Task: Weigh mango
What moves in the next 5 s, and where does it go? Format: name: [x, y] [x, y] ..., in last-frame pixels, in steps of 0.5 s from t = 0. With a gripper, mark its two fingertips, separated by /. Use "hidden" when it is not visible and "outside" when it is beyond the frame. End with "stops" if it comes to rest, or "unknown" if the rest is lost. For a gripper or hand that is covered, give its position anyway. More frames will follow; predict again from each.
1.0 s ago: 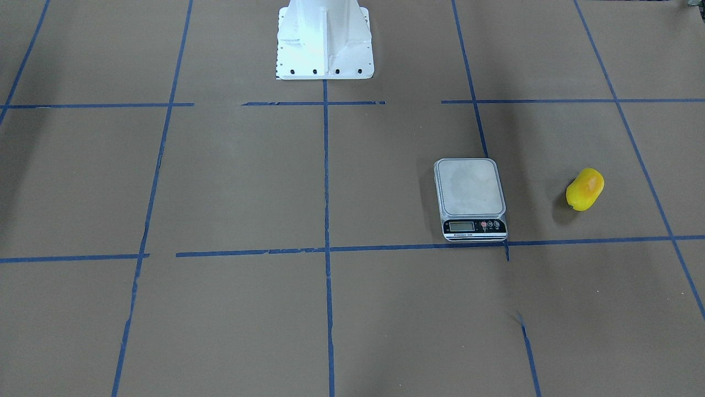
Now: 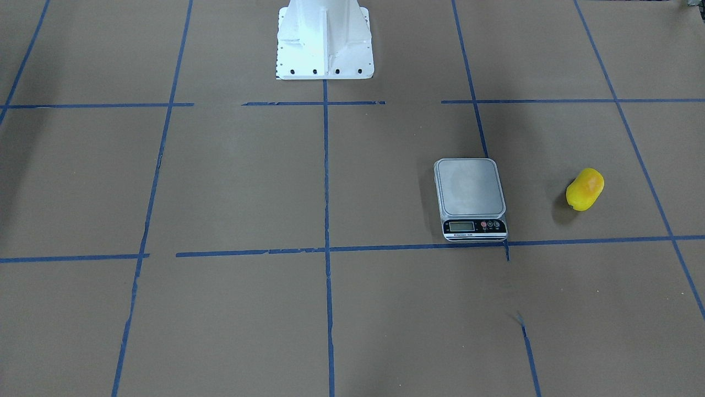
yellow mango: [585, 190] [585, 190] [585, 190] [585, 190] [585, 190] [585, 190] [585, 190] [585, 192] [600, 173] [616, 153] [616, 140]
robot's left gripper: outside [704, 153]/[659, 146] [641, 188]/[598, 180] [617, 197]/[578, 190] [606, 194]/[568, 186] [606, 192]/[569, 185] [599, 190]/[564, 184] [590, 191]/[566, 186] [587, 184]/[564, 178] [630, 157]/[600, 151] [617, 133]/[584, 132]

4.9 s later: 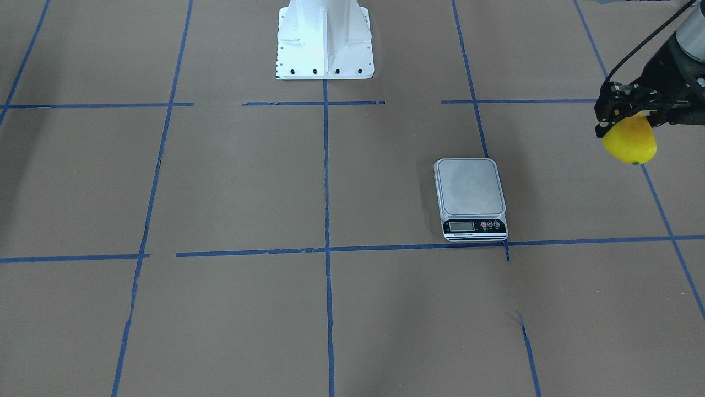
yellow mango: [629, 137] [550, 156] [488, 173] [475, 185] [473, 183] stops
robot's left gripper: [631, 137]/[597, 135] [516, 139]/[488, 136] [495, 170]/[471, 169] [481, 179]/[458, 178] [486, 177]/[450, 174] [514, 164]/[473, 159] [633, 140]/[577, 134] outside outside outside outside

